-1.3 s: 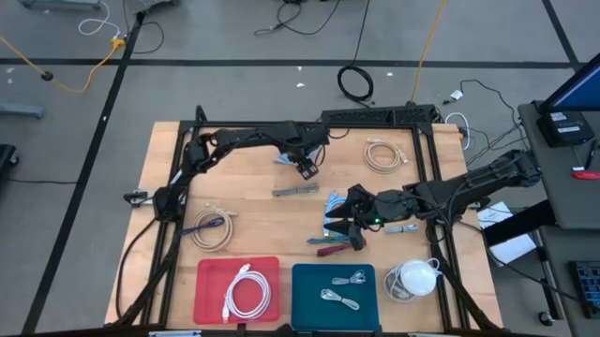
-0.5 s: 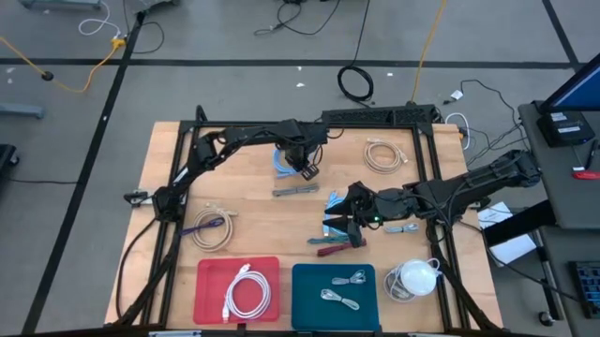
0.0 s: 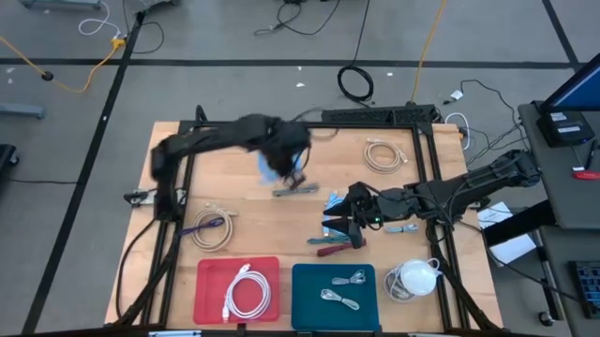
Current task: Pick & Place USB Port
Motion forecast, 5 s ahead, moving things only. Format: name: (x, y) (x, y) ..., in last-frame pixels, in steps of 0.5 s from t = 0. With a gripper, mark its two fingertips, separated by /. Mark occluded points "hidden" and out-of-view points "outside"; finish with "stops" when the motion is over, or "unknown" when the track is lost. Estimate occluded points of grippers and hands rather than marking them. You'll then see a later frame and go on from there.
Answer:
light blue coiled cable: (274, 166) (258, 206) (243, 246) (228, 286) (227, 291) stops
gray bundled cable: (295, 190) (295, 190) (295, 190) (295, 190) (295, 190) (295, 190) (295, 190) (295, 190) (297, 189) (306, 189) (323, 238)
robot's left gripper: (288, 172)/(289, 174) (255, 269)/(256, 270) (249, 300)/(250, 301) (237, 298)/(242, 301) (247, 277)/(257, 284) (274, 180)/(283, 185) (274, 196)/(281, 203) (264, 205)/(270, 213) (251, 197)/(256, 205) (246, 192)/(252, 199) (245, 186)/(251, 194)
robot's right gripper: (322, 223)/(324, 214) (323, 223)/(324, 214) (324, 224)/(325, 214) (326, 230)/(326, 220) (333, 240)/(333, 231) (328, 239)/(327, 230) (320, 198)/(323, 189) (296, 193)/(298, 184) (307, 196)/(308, 187) (312, 193)/(312, 192) (340, 252)/(340, 251)

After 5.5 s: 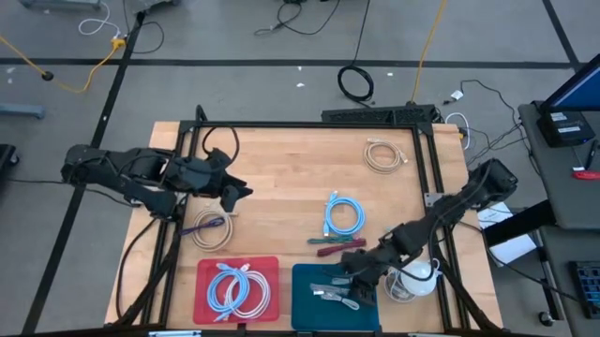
gray bundled cable: (333, 289) (344, 291) stops
robot's left gripper: (247, 184)/(253, 191) (247, 186)/(253, 192) (248, 185)/(254, 192) (207, 190)/(214, 200) (236, 199)/(242, 208) (241, 210)/(247, 220) stops
robot's right gripper: (349, 296)/(349, 295) (363, 297)/(363, 296) (348, 286)/(349, 280) (307, 243)/(307, 237) (347, 204)/(349, 200) (356, 212)/(360, 206) (366, 223)/(367, 222) (355, 216)/(355, 216) (319, 183)/(319, 183) (338, 190)/(341, 183) (336, 207)/(342, 194)

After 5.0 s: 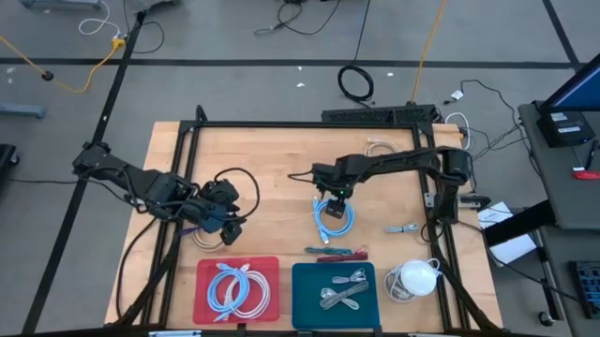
light blue coiled cable: (333, 218) (332, 220) (316, 212) (289, 193) (286, 212) (283, 232) (281, 247) (282, 248) (281, 252) (270, 266) (259, 280)
robot's left gripper: (241, 210)/(247, 220) (238, 212)/(244, 222) (239, 208)/(246, 218) (234, 197)/(243, 204) (214, 195)/(223, 198) (234, 244)/(241, 244) (277, 259)/(283, 261) (261, 264)/(267, 267) (264, 246)/(272, 249) (272, 251)/(275, 252) (247, 282)/(249, 282)
robot's right gripper: (336, 207)/(342, 194) (337, 211)/(340, 203) (332, 192)/(333, 191) (294, 182)/(295, 181) (271, 251)/(271, 250) (286, 249)/(287, 247) (289, 223)/(290, 221) (296, 223)/(297, 222) (291, 227)/(292, 226) (290, 228)/(291, 226) (299, 244)/(299, 230)

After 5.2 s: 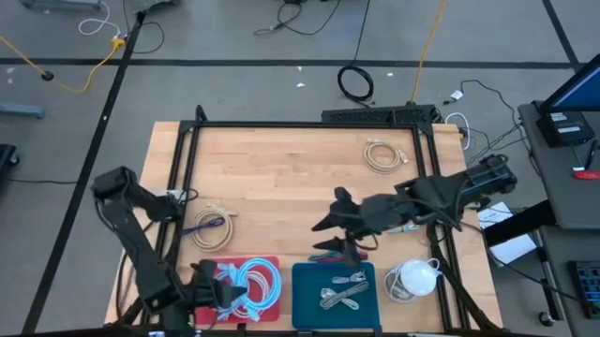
robot's left gripper: (246, 290)/(248, 290) (248, 294)/(250, 294) (245, 288)/(247, 289) (238, 292)/(245, 293) (243, 281)/(255, 282) (242, 246)/(252, 248) (241, 221)/(252, 225) (230, 217)/(240, 225) (224, 213)/(235, 222) stops
robot's right gripper: (313, 245)/(313, 230) (320, 255)/(319, 240) (322, 257)/(321, 243) (323, 257)/(322, 243) (323, 257)/(322, 242) (324, 257)/(322, 242) (356, 164)/(365, 155) (408, 212)/(412, 202) (412, 234)/(415, 224) (414, 236)/(418, 228) (402, 231)/(402, 231)

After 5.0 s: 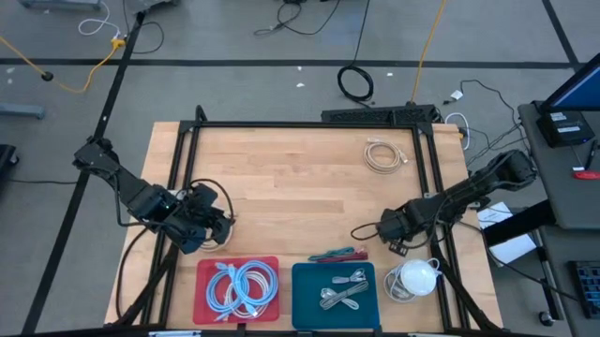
small pale bundled cable: hidden (351, 218) (350, 218) (350, 218) (347, 240) (345, 262) (336, 287) (316, 291) (308, 286) stops
robot's right gripper: (402, 231)/(402, 231) (367, 227)/(367, 227) (347, 224)/(348, 220) (349, 225)/(352, 217) (349, 223)/(350, 222) (346, 256)/(346, 255) (340, 293)/(340, 292) (341, 282)/(341, 271) (349, 247)/(349, 237) (350, 252)/(350, 243) (346, 253)/(347, 244)

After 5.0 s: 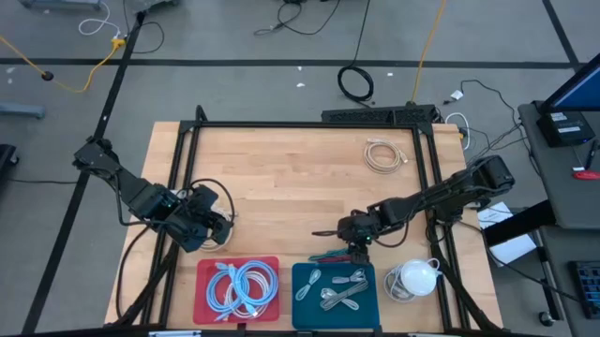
teal bundled cable: (332, 254) (329, 255) (324, 208) (333, 257) (336, 287) (338, 297) stops
maroon bundled cable: (342, 257) (340, 259) (329, 257) stops
robot's right gripper: (346, 253)/(347, 244) (345, 259)/(345, 251) (336, 220)/(336, 220) (344, 256)/(344, 256) (349, 294)/(349, 294) (344, 286)/(344, 276) (350, 209)/(355, 201) (375, 188)/(382, 181) (376, 171)/(384, 165) (383, 172)/(391, 163) (382, 179)/(390, 170)

